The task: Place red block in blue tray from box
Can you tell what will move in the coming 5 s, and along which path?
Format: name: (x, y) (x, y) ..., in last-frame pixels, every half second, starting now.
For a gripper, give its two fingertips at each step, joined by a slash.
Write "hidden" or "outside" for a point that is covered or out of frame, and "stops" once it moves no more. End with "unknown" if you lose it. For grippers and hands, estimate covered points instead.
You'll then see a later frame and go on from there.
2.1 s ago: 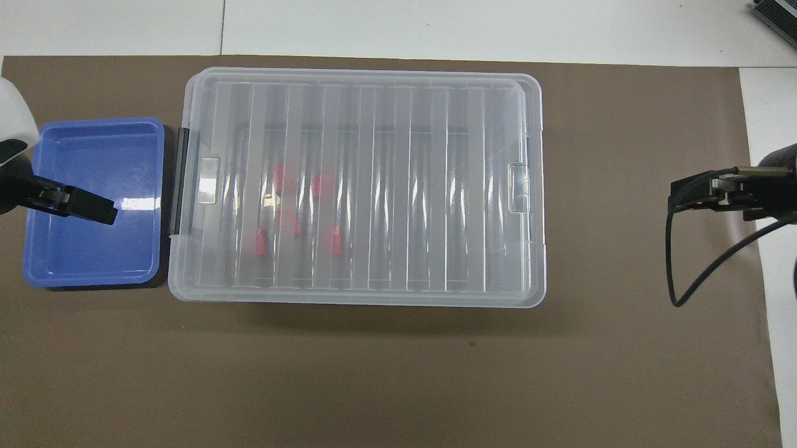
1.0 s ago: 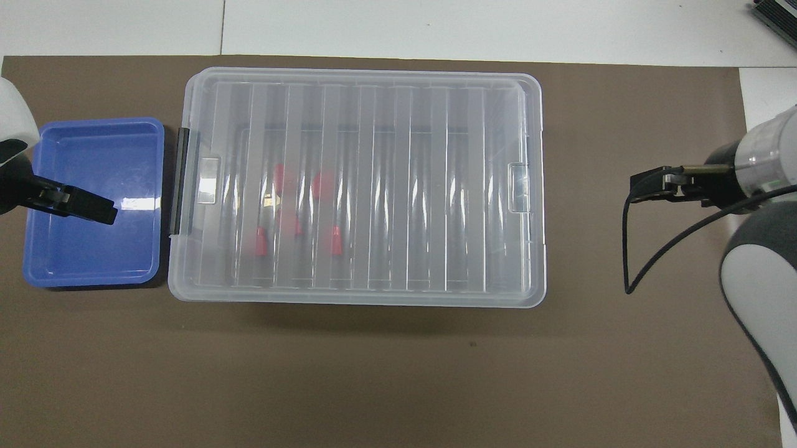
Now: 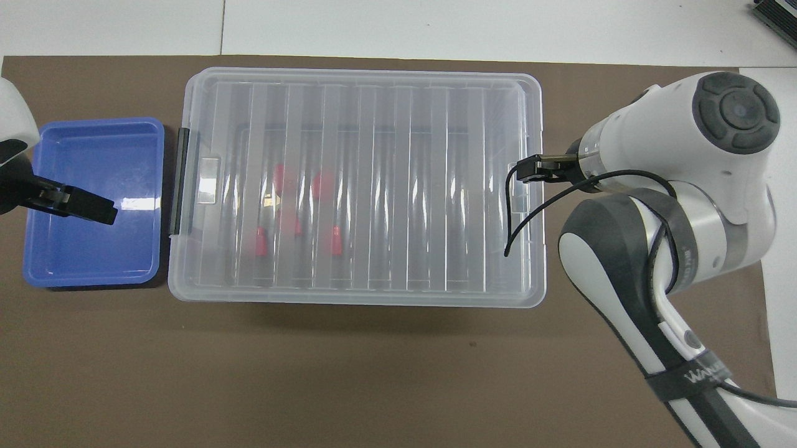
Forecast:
clear ribbed plastic lid: (362, 187) (362, 187) (365, 187) (392, 187) (437, 187) (488, 188) (511, 189) stops
robot's left gripper: (108, 214)/(43, 200) (108, 214)/(43, 200) (108, 214)/(43, 200) (108, 214)/(43, 200) (108, 214)/(43, 200) (108, 214)/(43, 200) (108, 214)/(43, 200) (108, 214)/(43, 200) (108, 215)/(42, 201) (120, 195)/(50, 205) (217, 183)/(155, 198)
robot's right gripper: (582, 180)/(530, 178) (572, 189)/(522, 188) (578, 188)/(528, 188) (608, 179)/(558, 183) (652, 171)/(602, 181) (696, 166)/(647, 184) (724, 166)/(676, 188) (723, 165)/(675, 186) (723, 184)/(667, 193) (727, 197)/(665, 193) (750, 202)/(684, 196)

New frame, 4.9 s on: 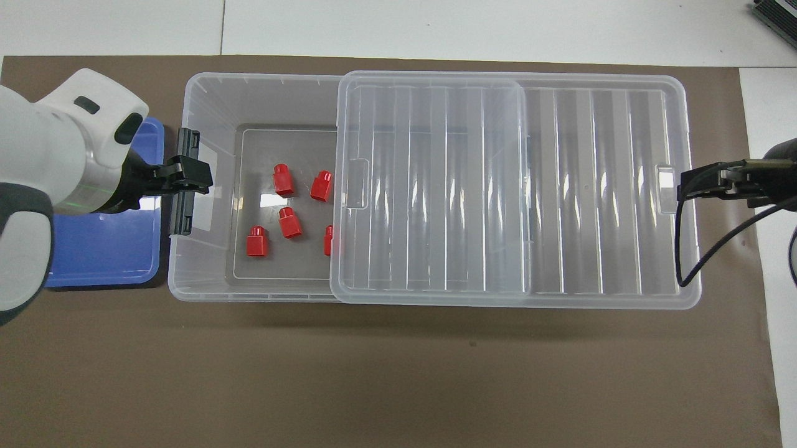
small red block: (290, 223) (290, 223) (290, 223) (290, 223) (290, 223) (290, 223) hidden hidden (256, 212) (146, 210) (49, 208)
robot's left gripper: (200, 185)/(137, 200) (287, 182)/(235, 195) (299, 208)/(255, 223) (308, 216)/(266, 232) (315, 219)/(275, 234) (313, 220)/(279, 233) (306, 223)/(285, 230) (302, 224)/(287, 229) (275, 213)/(257, 218) (176, 208)/(153, 211) (49, 214)/(26, 213)

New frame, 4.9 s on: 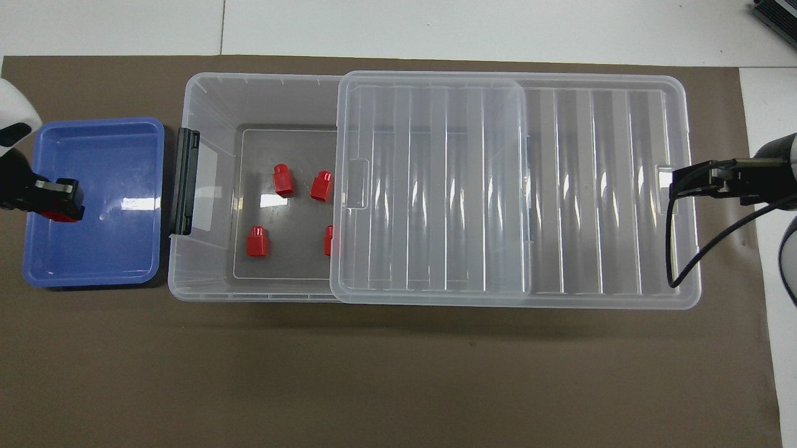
clear ribbed plastic lid: (514, 189) (514, 189) (514, 189) (513, 189) (508, 190) (460, 189) (403, 188) (378, 187) (365, 187) stops
small red block: (58, 208) (24, 207) (63, 210) (94, 214) (110, 213) stops
robot's left gripper: (76, 212)/(52, 211) (32, 217)/(10, 215) (74, 220)/(55, 219) (108, 221)/(91, 222) (121, 220)/(105, 221) (126, 218)/(110, 219) (130, 218)/(105, 220) (132, 217)/(97, 219) (91, 208)/(49, 210) (85, 210)/(30, 210) (101, 209)/(41, 202)
robot's right gripper: (742, 198)/(676, 192) (726, 178)/(701, 174) (709, 152)/(709, 152) (702, 150)/(701, 150) (690, 152)/(690, 152) (644, 151)/(643, 151) (591, 158)/(590, 158) (561, 163)/(560, 163) (551, 165)/(550, 165) (577, 174)/(571, 174) (653, 176)/(604, 169)

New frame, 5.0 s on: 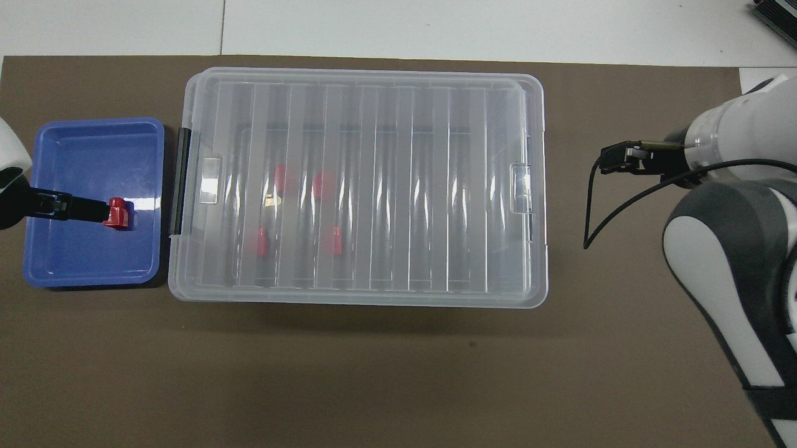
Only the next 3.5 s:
robot's left gripper: (102, 210)/(41, 203) (137, 221)/(77, 207) (129, 221)/(69, 209) (153, 223)/(96, 208) (175, 224)/(119, 207) (161, 217)/(103, 202) (157, 216)/(99, 201) (151, 215)/(92, 201)
robot's right gripper: (660, 177)/(608, 169) (727, 191)/(664, 177) (751, 201)/(684, 187) (746, 211)/(678, 199) (739, 211)/(670, 203) stops

